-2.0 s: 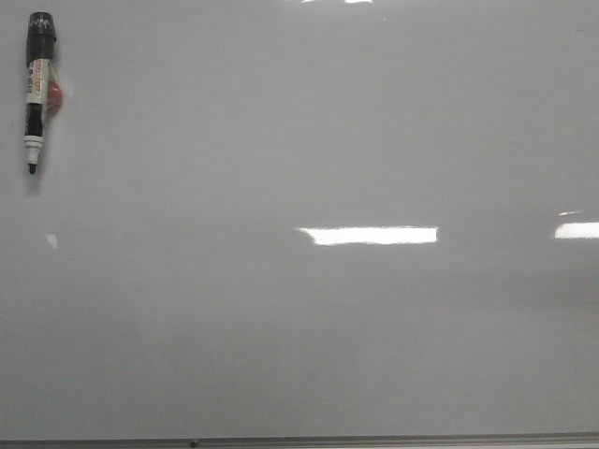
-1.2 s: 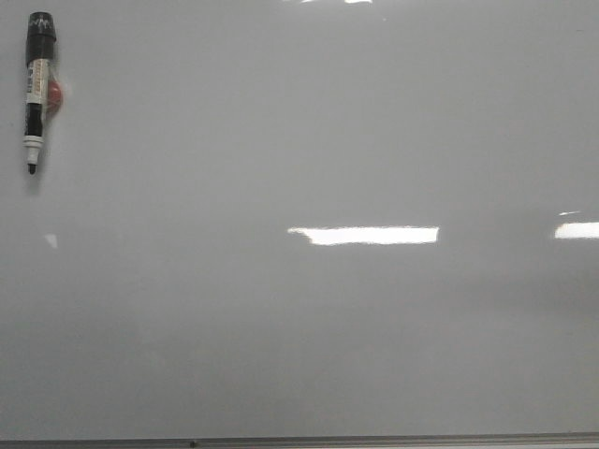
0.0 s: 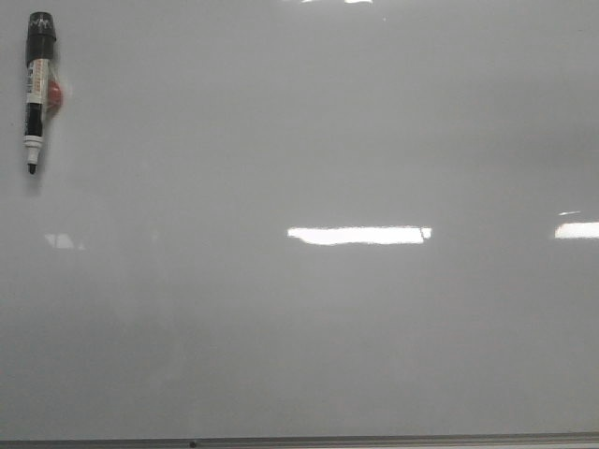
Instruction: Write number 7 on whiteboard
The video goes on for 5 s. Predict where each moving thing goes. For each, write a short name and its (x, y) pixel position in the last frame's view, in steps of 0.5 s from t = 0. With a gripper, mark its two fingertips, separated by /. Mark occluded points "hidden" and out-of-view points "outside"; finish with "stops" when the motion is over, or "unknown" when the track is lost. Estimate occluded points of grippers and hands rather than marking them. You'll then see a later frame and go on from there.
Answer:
black and white marker with red magnet: (37, 92) (37, 92) (37, 92) (37, 92) (37, 92) (37, 92) (41, 92) (11, 54) hidden (186, 118) (274, 124)
left gripper: outside outside outside outside (40, 125)/(2, 118) (78, 138)/(33, 134) (69, 111)/(58, 138) (36, 68)/(25, 111) outside (136, 198)/(150, 174) (203, 217)/(223, 189)

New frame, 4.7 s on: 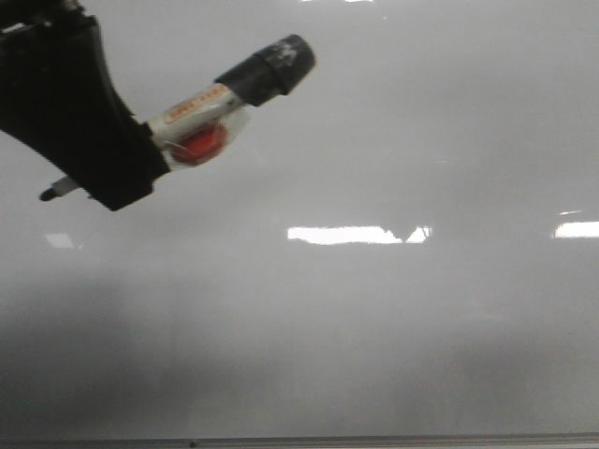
black and white marker with red magnet: (186, 118) (335, 128) (336, 129) (334, 129) (389, 119) (514, 82) (533, 28) (427, 18) (367, 56) (364, 62) (417, 53)
left gripper: (136, 198)/(150, 174) (250, 230)/(274, 200) (249, 231)/(273, 200) (249, 238)/(274, 205) (152, 147)/(170, 124) (13, 4)/(19, 0) outside outside outside outside outside
right gripper: outside (473, 161)/(454, 98) (419, 149)/(400, 96) (384, 139)/(366, 95) (441, 122)/(424, 85) (524, 105)/(508, 73) outside (461, 29)/(451, 14) (380, 62)/(374, 47) (378, 69)/(373, 53) (434, 59)/(428, 43)

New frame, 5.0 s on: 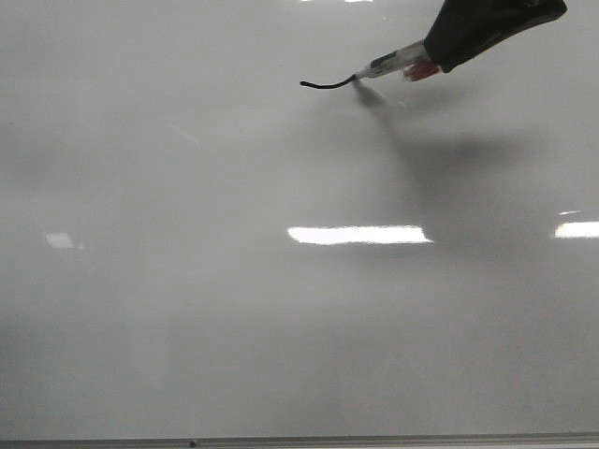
black and white marker with red magnet: (417, 53) (439, 82) (461, 111) (487, 122) (493, 118) (493, 113) hidden hidden hidden hidden hidden
left gripper: outside outside (4, 51)/(37, 45) (276, 127)/(331, 63) (382, 182)/(422, 126) (395, 192)/(425, 151) outside outside outside outside outside
right gripper: (434, 59)/(429, 43) (483, 97)/(469, 65) (531, 135)/(509, 87) (575, 148)/(546, 94) (576, 143)/(547, 89) (573, 142)/(537, 85) outside outside outside outside outside

